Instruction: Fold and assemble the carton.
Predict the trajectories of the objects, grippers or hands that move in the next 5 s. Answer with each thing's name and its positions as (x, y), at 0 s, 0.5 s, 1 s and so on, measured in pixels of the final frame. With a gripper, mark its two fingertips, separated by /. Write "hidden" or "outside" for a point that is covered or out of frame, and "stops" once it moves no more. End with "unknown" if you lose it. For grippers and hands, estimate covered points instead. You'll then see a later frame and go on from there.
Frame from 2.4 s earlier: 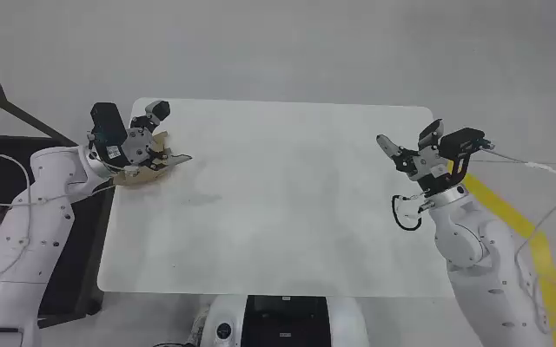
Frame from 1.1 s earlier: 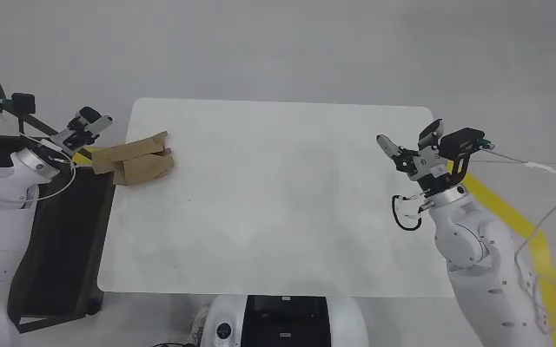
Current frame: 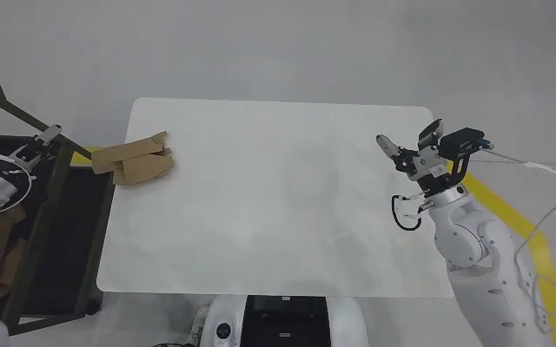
brown cardboard carton: (135, 160) (135, 160) (135, 160) (135, 160) (137, 157) (140, 152) (159, 139) (197, 133) (236, 143) (266, 160) (271, 164)
robot's left gripper: (50, 144)/(58, 127) (49, 164)/(66, 143) (55, 180)/(72, 155) (80, 178)/(94, 153) (96, 172)/(106, 154) (100, 148)/(101, 147) (111, 116)/(111, 116) (158, 106)/(158, 106) (208, 102)/(208, 101) (235, 126)/(235, 126) (241, 131)/(241, 130)

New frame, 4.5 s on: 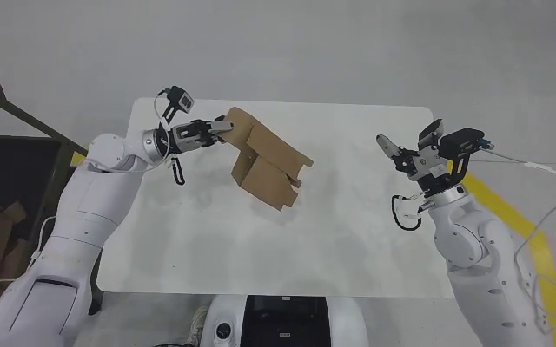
brown cardboard carton: (266, 160) (271, 164) (272, 165) (272, 165) (272, 165) (274, 165) (278, 166) stops
robot's left gripper: (234, 126)/(234, 125) (241, 131)/(241, 130) (241, 130)/(241, 130) (241, 130)/(241, 130) (241, 130)/(241, 130) (241, 130)/(241, 130) (246, 131)/(246, 131) (246, 137)/(246, 137) stops
robot's right gripper: (376, 139)/(425, 121) (376, 139)/(425, 121) (379, 138)/(413, 128) (346, 180)/(352, 170) (328, 198)/(319, 196) (328, 196)/(317, 196) (313, 216)/(300, 219) (327, 202)/(300, 207) (342, 196)/(309, 200) stops

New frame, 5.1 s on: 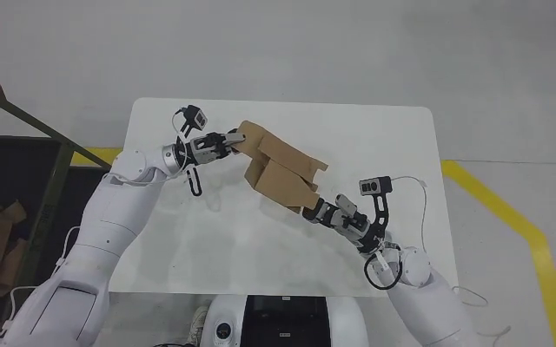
brown cardboard carton: (280, 167) (281, 167) (283, 172) (285, 177) (287, 183) (289, 189) (290, 194) (288, 196) (289, 195) (288, 194) (284, 198)
robot's left gripper: (246, 137)/(246, 137) (246, 138)/(246, 137) (249, 140)/(249, 140) (251, 144)/(251, 144) (253, 152)/(249, 144) (238, 154)/(227, 135) (248, 166)/(230, 148) (265, 180)/(245, 159) (267, 184)/(247, 162) (266, 185)/(246, 162) (271, 195)/(251, 170)
robot's right gripper: (341, 199)/(304, 202) (321, 197)/(303, 199) (311, 200)/(299, 203) (303, 204)/(299, 205) (299, 207)/(299, 207) (305, 206)/(305, 206) (307, 212)/(307, 212) (302, 215)/(302, 215) (300, 211)/(300, 211) (301, 208)/(301, 208) (297, 210)/(297, 210)

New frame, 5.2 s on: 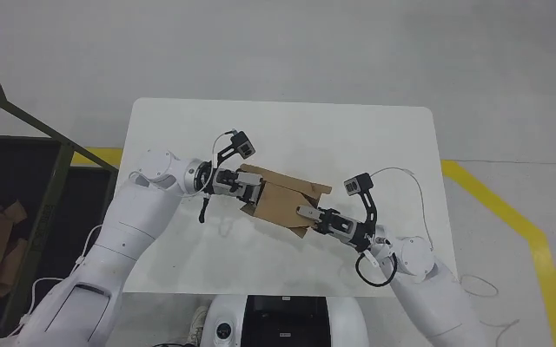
brown cardboard carton: (282, 200) (282, 200) (281, 198) (279, 195) (278, 189) (279, 188) (278, 188) (277, 188) stops
robot's left gripper: (273, 200)/(259, 180) (274, 201)/(261, 182) (274, 202)/(260, 183) (272, 200)/(254, 181) (276, 192)/(262, 177) (279, 192)/(274, 183) (279, 190)/(279, 190) (278, 191)/(277, 191) (280, 192)/(280, 192) (284, 193)/(284, 193) (286, 195)/(286, 195)
robot's right gripper: (296, 209)/(296, 209) (296, 208)/(296, 208) (295, 206)/(295, 206) (296, 196)/(296, 196) (298, 192)/(298, 192) (298, 191)/(298, 191) (299, 190)/(299, 190) (319, 181)/(300, 193) (330, 179)/(302, 190) (318, 183)/(289, 192) (307, 185)/(280, 193)

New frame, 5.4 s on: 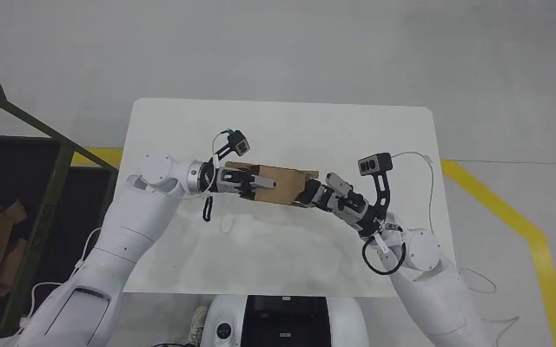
brown cardboard carton: (274, 184) (272, 179) (271, 174) (272, 181) (274, 193) (273, 205) (269, 218) (269, 202) (268, 188) (267, 182) (271, 190)
robot's left gripper: (276, 186)/(276, 185) (272, 179)/(272, 179) (273, 175)/(273, 175) (266, 182)/(266, 182) (271, 193)/(271, 193) (277, 207)/(277, 206) (279, 212)/(279, 212) (275, 199)/(275, 199) (261, 188)/(261, 188) (260, 184)/(260, 183) (272, 192)/(271, 192)
robot's right gripper: (331, 177)/(299, 186) (327, 184)/(295, 194) (309, 197)/(279, 206) (327, 183)/(295, 193) (327, 181)/(294, 189) (339, 173)/(304, 180) (332, 176)/(297, 183) (349, 166)/(313, 174) (349, 169)/(322, 181) (322, 196)/(298, 209) (325, 206)/(301, 219)

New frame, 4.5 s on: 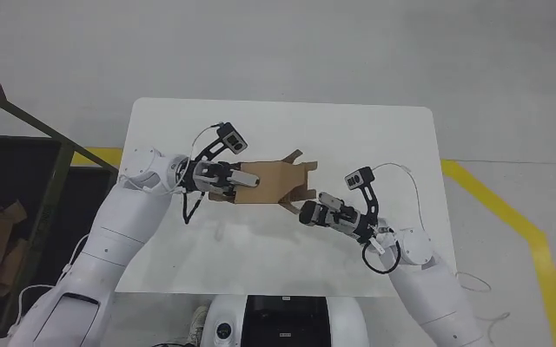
brown cardboard carton: (267, 182) (271, 190) (269, 190) (270, 192) (270, 198) (271, 204) (272, 211) (272, 215) (267, 209) (264, 214) (264, 218)
robot's left gripper: (260, 184)/(260, 183) (272, 192)/(271, 192) (267, 190)/(267, 189) (269, 189)/(269, 189) (269, 201)/(269, 200) (274, 203)/(274, 203) (278, 207)/(278, 206) (280, 212)/(280, 211) (274, 206)/(274, 206) (270, 210)/(270, 210) (271, 213)/(271, 213)
robot's right gripper: (322, 196)/(298, 209) (325, 206)/(301, 219) (329, 210)/(305, 222) (323, 207)/(305, 218) (306, 212)/(294, 223) (300, 215)/(289, 224) (293, 220)/(288, 226) (286, 225)/(289, 228) (296, 216)/(293, 218) (342, 190)/(314, 188) (354, 186)/(311, 181)

